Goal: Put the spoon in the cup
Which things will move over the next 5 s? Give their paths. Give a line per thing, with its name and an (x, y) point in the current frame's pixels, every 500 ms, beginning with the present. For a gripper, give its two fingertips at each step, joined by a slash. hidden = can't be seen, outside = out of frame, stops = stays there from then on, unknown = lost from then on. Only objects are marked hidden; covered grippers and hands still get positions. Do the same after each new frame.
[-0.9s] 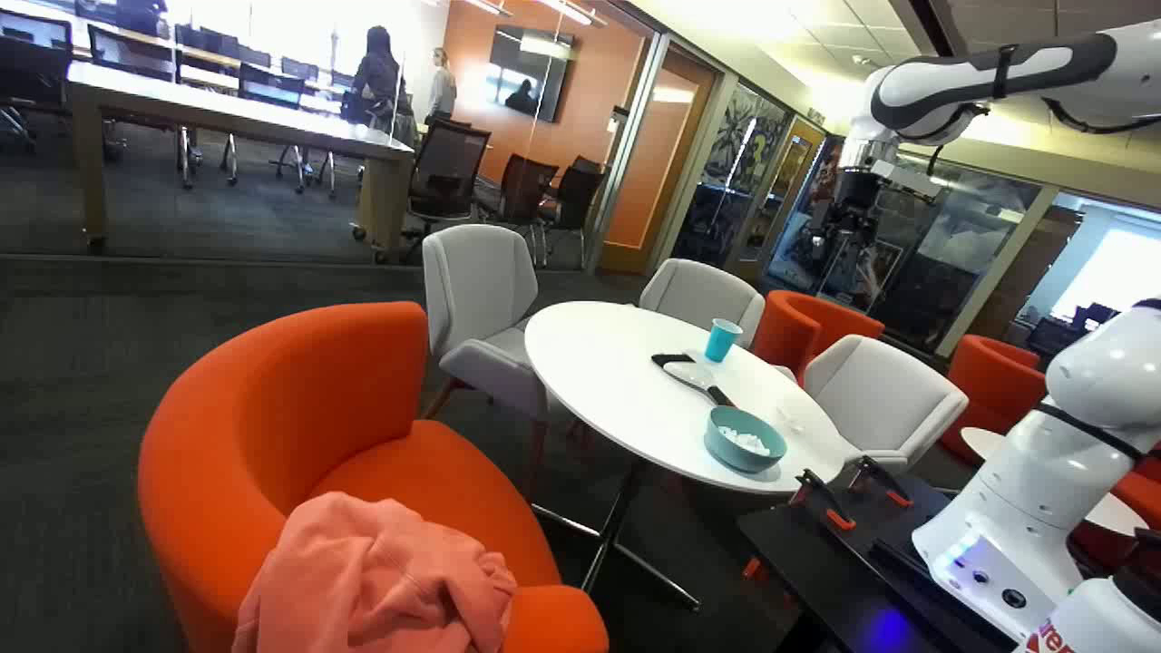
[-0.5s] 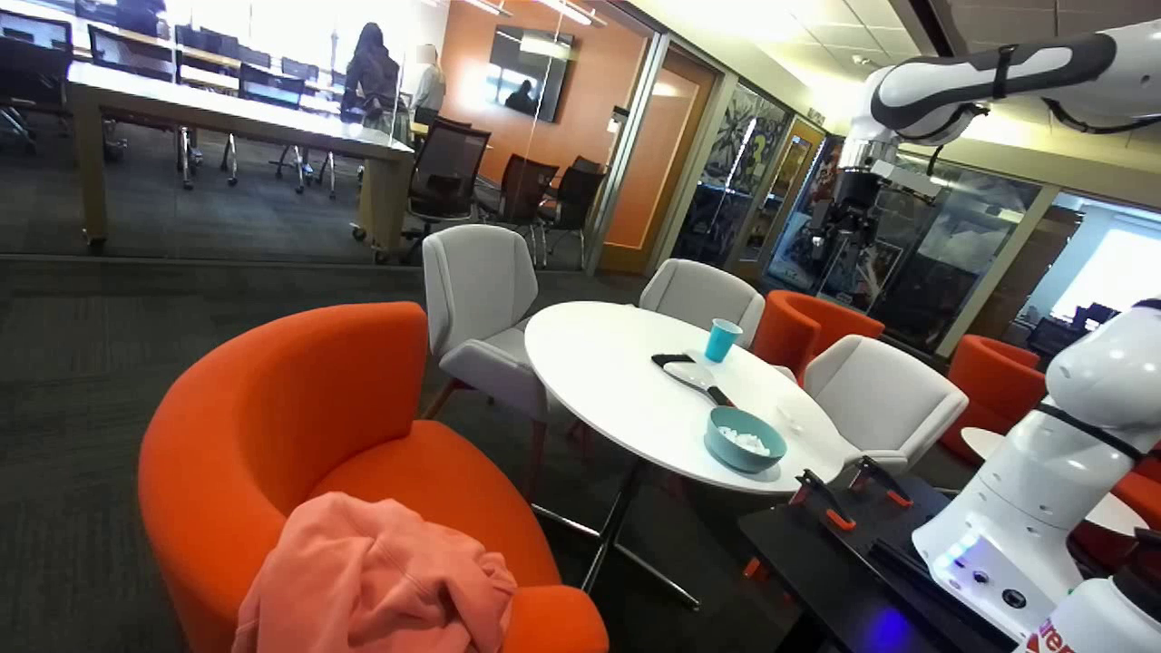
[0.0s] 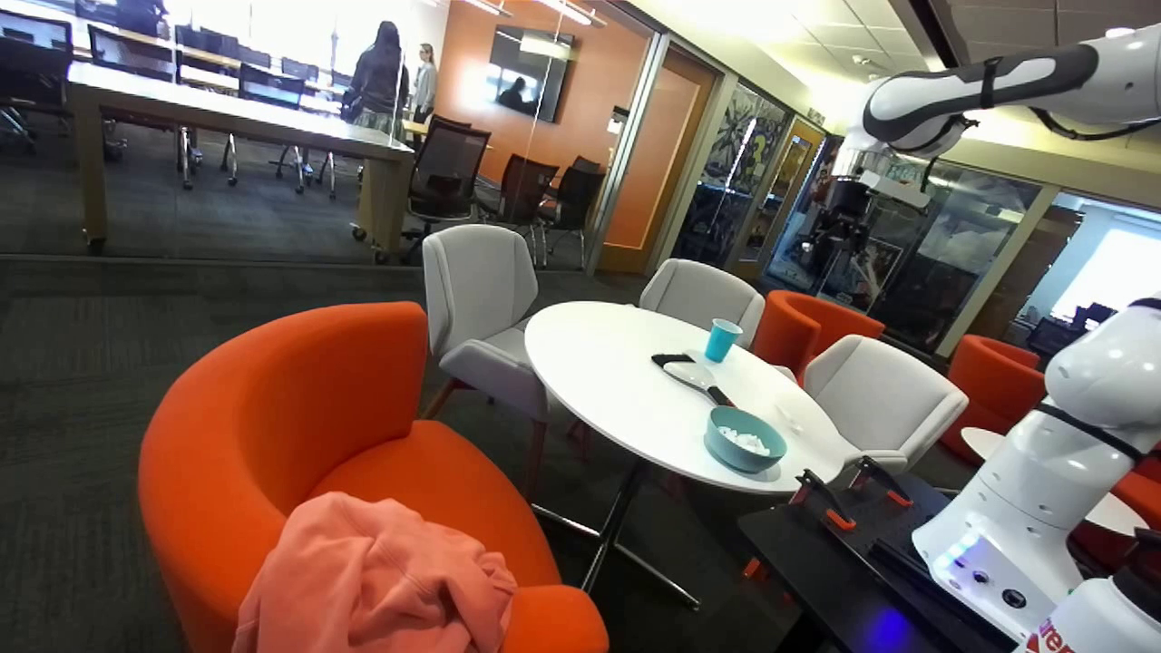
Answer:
gripper: (836, 273)/(805, 264) (803, 323)/(768, 312) (807, 378)/(771, 369) (813, 384)/(777, 375) (817, 389)/(783, 382) (816, 396)/(784, 390) (808, 401)/(777, 394) (804, 409)/(773, 400) (808, 413)/(777, 405) (797, 418)/(774, 411) (781, 414)/(775, 412)

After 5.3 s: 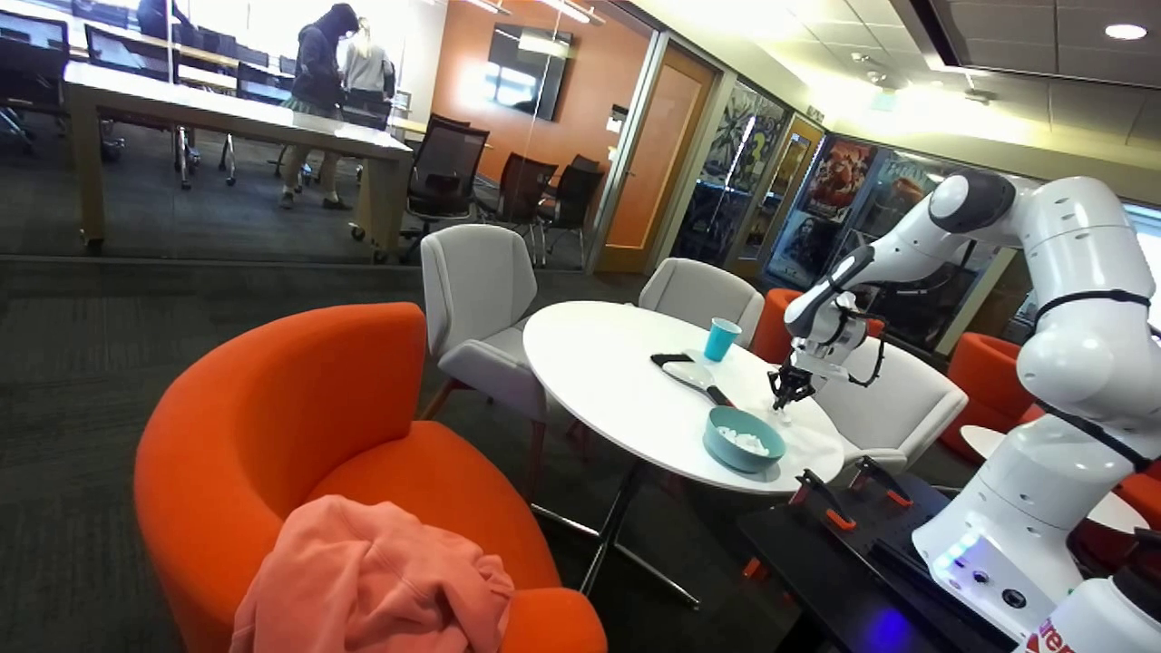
white plastic spoon: (782, 410) (784, 371) (784, 361) (760, 344) (749, 330) (743, 320) (739, 311) (733, 304) (726, 307) (724, 319) (727, 336)
gripper: (779, 410)/(776, 409) (782, 372)/(780, 371) (783, 364)/(781, 362) (758, 348)/(757, 345) (748, 337)/(747, 334) (744, 333)/(744, 331) (737, 317)/(737, 315) (731, 302)/(731, 301) (724, 310)/(724, 309) (723, 319)/(724, 318) (732, 319)/(736, 312)

